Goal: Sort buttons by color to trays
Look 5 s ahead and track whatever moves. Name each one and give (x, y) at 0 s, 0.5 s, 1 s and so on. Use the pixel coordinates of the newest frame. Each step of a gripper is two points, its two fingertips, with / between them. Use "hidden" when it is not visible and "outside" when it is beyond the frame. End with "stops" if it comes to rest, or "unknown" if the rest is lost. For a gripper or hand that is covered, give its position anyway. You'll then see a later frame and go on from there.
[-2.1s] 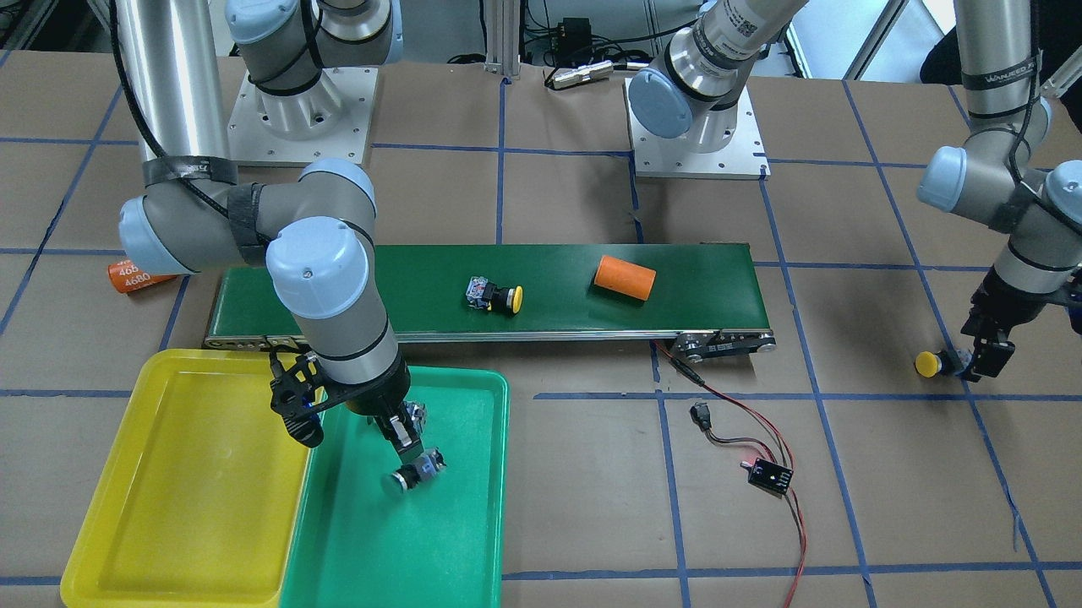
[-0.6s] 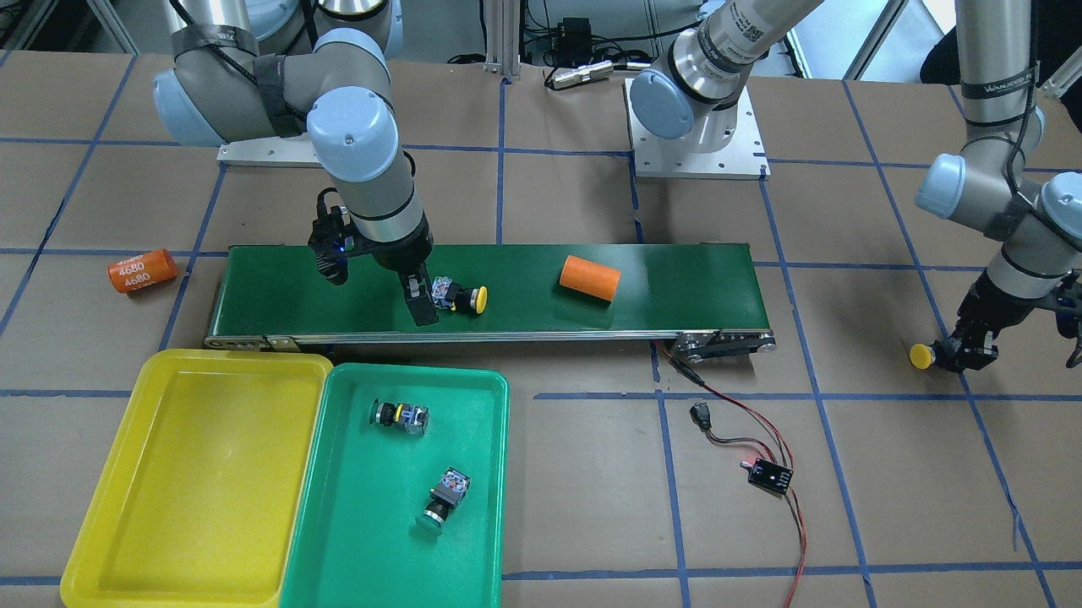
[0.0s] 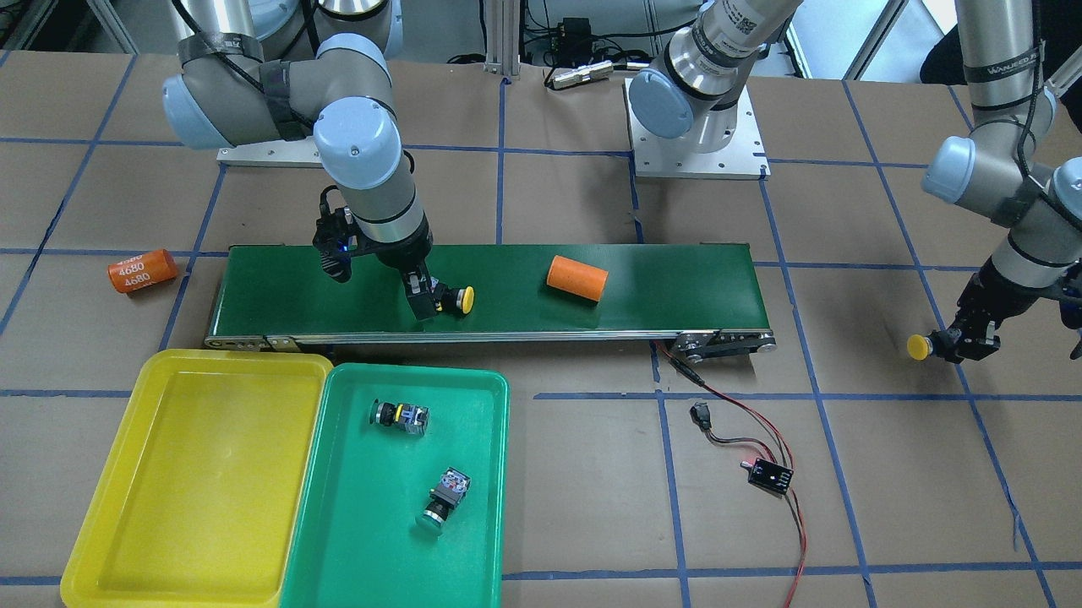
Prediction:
yellow-capped push button: (445, 299) (436, 294) (411, 305) (352, 351) (293, 397) (247, 432) stops
yellow-capped push button: (935, 345) (902, 326) (856, 309) (784, 297) (711, 286) (652, 277) (640, 277) (628, 277) (616, 277) (603, 277) (590, 277)
plain orange cylinder: (576, 277) (564, 277) (552, 277) (540, 277) (527, 277) (514, 277) (502, 277) (489, 277) (477, 278) (464, 279) (450, 279)
robot's left gripper: (949, 340)/(950, 363) (934, 324)/(936, 347) (868, 297)/(869, 321) (773, 278)/(766, 300) (689, 261)/(683, 285) (687, 249)/(677, 295) (712, 243)/(701, 294) (727, 210)/(696, 256) (750, 215)/(685, 227) (799, 209)/(723, 217) (801, 204)/(723, 212)
robot's right gripper: (429, 310)/(418, 260) (432, 307)/(419, 270) (416, 305)/(404, 283) (311, 343)/(297, 321) (242, 414)/(228, 391) (240, 426)/(210, 378) (278, 320)/(240, 275) (326, 217)/(282, 176) (323, 197)/(274, 154) stops

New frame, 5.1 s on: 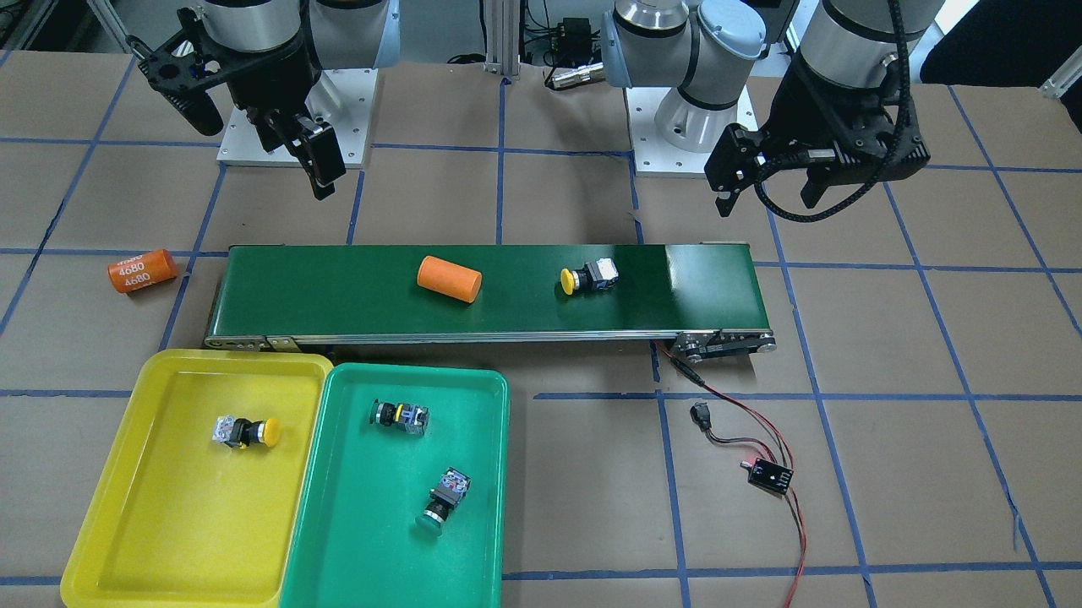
yellow-capped push button: (588, 277) (576, 277) (564, 277) (552, 277) (539, 277) (527, 277) (516, 277) (504, 277) (492, 277) (480, 277) (468, 277)
plain orange cylinder: (448, 279) (436, 279) (424, 279) (410, 279) (396, 279) (384, 279) (372, 279) (360, 279) (348, 279) (336, 279) (323, 279)
robot's left gripper: (801, 204)/(724, 211) (825, 195)/(748, 205) (841, 190)/(762, 200) (829, 212)/(752, 227) (787, 217)/(706, 227) (786, 214)/(705, 224) (787, 213)/(706, 223) stops
robot's right gripper: (323, 193)/(276, 149) (323, 193)/(276, 149) (325, 193)/(280, 149) (358, 190)/(317, 146) (364, 190)/(322, 146) (364, 189)/(323, 146) (365, 190)/(324, 146) (368, 191)/(327, 147) (384, 192)/(347, 147) (407, 198)/(377, 152) (422, 221)/(395, 173)

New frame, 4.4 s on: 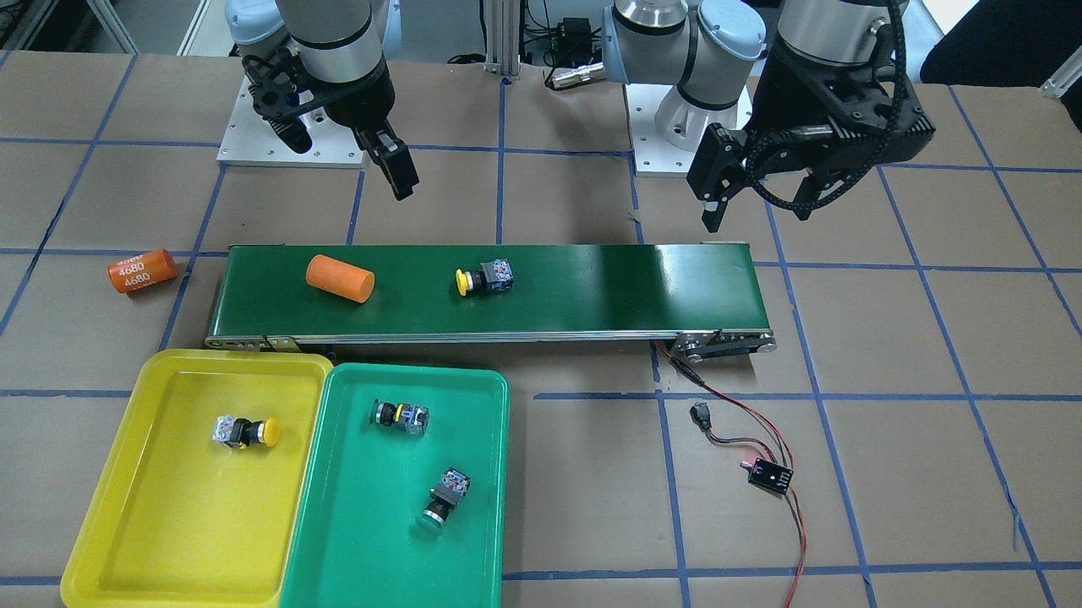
yellow-capped push button: (484, 277) (472, 277) (460, 277) (447, 277) (435, 277) (423, 279) (411, 280) (377, 304) (330, 348) (274, 414) (247, 454)
plain orange cylinder: (340, 279) (326, 279) (313, 279) (300, 279) (288, 278) (276, 278) (264, 277) (251, 277) (239, 277) (228, 277) hidden
robot's right gripper: (403, 194)/(370, 148) (418, 212)/(390, 164) (432, 257)/(408, 207) (440, 282)/(418, 233) (440, 285)/(419, 236) (440, 288)/(419, 239) (435, 283)/(423, 255) (412, 298)/(403, 275) (349, 357)/(335, 334) (305, 413)/(288, 391) (282, 451)/(266, 429)

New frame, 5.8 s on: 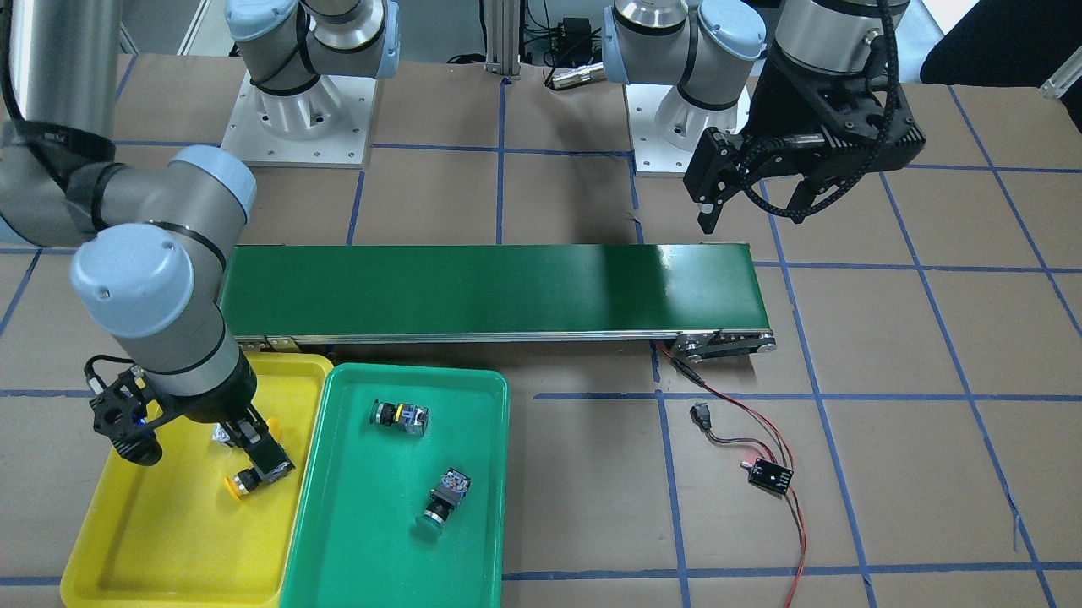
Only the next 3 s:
robot's left gripper: (789, 218)/(708, 227) (783, 205)/(703, 214) (783, 189)/(703, 198) (782, 196)/(702, 205) stops
robot's right gripper: (274, 459)/(236, 409) (284, 323)/(229, 282) (335, 187)/(267, 156) (338, 146)/(258, 134) (317, 151)/(237, 140) stops

